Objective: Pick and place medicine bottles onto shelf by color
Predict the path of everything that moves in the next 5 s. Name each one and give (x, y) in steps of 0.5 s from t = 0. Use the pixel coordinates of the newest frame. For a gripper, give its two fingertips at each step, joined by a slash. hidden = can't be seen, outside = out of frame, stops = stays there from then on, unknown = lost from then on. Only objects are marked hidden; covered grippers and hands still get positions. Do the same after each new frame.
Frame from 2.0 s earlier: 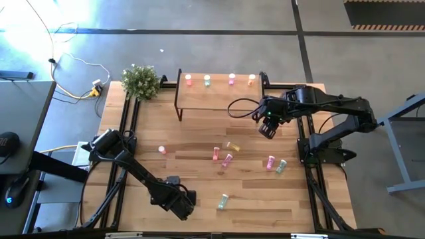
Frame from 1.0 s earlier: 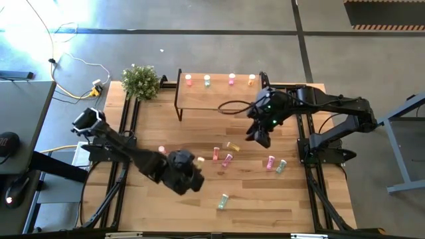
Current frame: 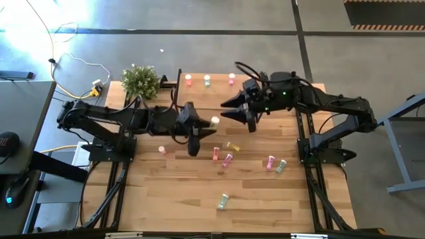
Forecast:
yellow medicine bottle: (214, 124) (214, 109) (216, 107) (216, 107) (216, 106) (217, 104) (231, 88) (251, 79) (254, 81) (253, 86) (252, 90)
robot's left gripper: (216, 126)/(217, 130) (218, 112)/(219, 115) (218, 110)/(219, 113) (218, 110)/(219, 113) (218, 109)/(220, 113) (218, 107)/(220, 115) (216, 100)/(220, 109) (214, 91)/(218, 100) (213, 86)/(217, 95) (210, 79)/(215, 87) (210, 79)/(215, 88)
robot's right gripper: (222, 113)/(222, 106) (220, 105)/(221, 96) (214, 108)/(215, 99) (214, 108)/(215, 103) (214, 108)/(215, 103) (215, 105)/(215, 100) (227, 89)/(228, 84) (253, 75)/(255, 71) (249, 84)/(251, 82) (249, 91)/(252, 88) (249, 90)/(251, 87)

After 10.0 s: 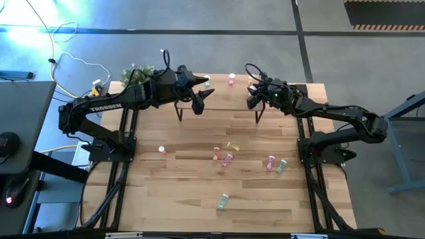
robot's left gripper: (209, 80)/(214, 89) (209, 80)/(214, 89) (208, 83)/(212, 92) (207, 85)/(211, 94) (208, 88)/(211, 98) stops
robot's right gripper: (248, 88)/(252, 85) (249, 84)/(254, 81) (251, 95)/(255, 93) (255, 133)/(260, 134) (268, 154)/(274, 155) (276, 166)/(282, 167) (278, 166)/(286, 168) (277, 167)/(285, 169) (277, 168)/(284, 170) stops

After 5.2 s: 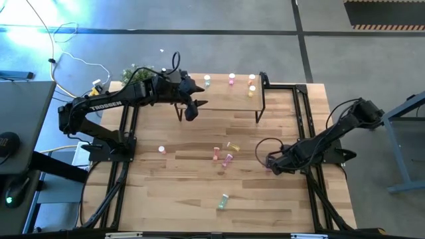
green medicine bottle: hidden hidden (238, 145) (232, 132) (224, 140) (221, 141) (219, 141) (219, 141) (219, 141) (219, 141) (217, 136)
robot's left gripper: (205, 91)/(208, 101) (205, 105)/(208, 112) (206, 117)/(210, 123) (213, 125)/(216, 129) (213, 127)/(217, 131) (216, 137)/(219, 141) stops
robot's right gripper: (279, 170)/(282, 171) (263, 167)/(266, 166) (244, 154)/(245, 152) (233, 138)/(234, 136) (227, 146)/(228, 143) (224, 148)/(225, 145) (221, 147)/(221, 144) (221, 147)/(222, 144) (222, 147)/(222, 144) (222, 147)/(222, 144) (223, 145)/(225, 138)

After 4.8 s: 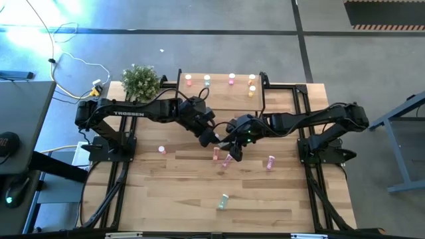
green medicine bottle: (219, 140) (214, 131) (198, 97) (196, 87) (201, 88) (205, 88) (207, 89) (208, 89) hidden hidden hidden
robot's left gripper: (217, 139)/(219, 142) (212, 129)/(214, 131) (196, 91)/(198, 95) (195, 84)/(196, 88) (199, 86)/(201, 90) (202, 91)/(204, 94) (205, 89)/(207, 93) stops
robot's right gripper: (221, 149)/(223, 142) (224, 135)/(227, 130) (225, 122)/(229, 118) (225, 120)/(230, 115) (227, 116)/(232, 112) (231, 118)/(236, 113) stops

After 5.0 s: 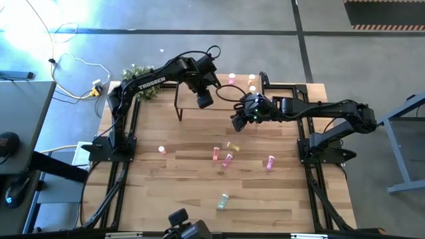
robot's left gripper: (205, 92)/(207, 96) (205, 91)/(207, 95) (206, 89)/(208, 93) (206, 85)/(208, 90) (191, 86)/(193, 90) (178, 94)/(181, 98) (166, 123)/(169, 126) (160, 144)/(164, 149) (158, 150)/(160, 158) (159, 148)/(161, 155) (160, 146)/(163, 153)
robot's right gripper: (231, 117)/(236, 113) (231, 117)/(236, 113) (231, 118)/(236, 114) (231, 118)/(236, 114) (233, 109)/(238, 106) (237, 98)/(243, 96) (238, 99)/(243, 96) (242, 95)/(246, 91) (246, 93)/(250, 89) stops

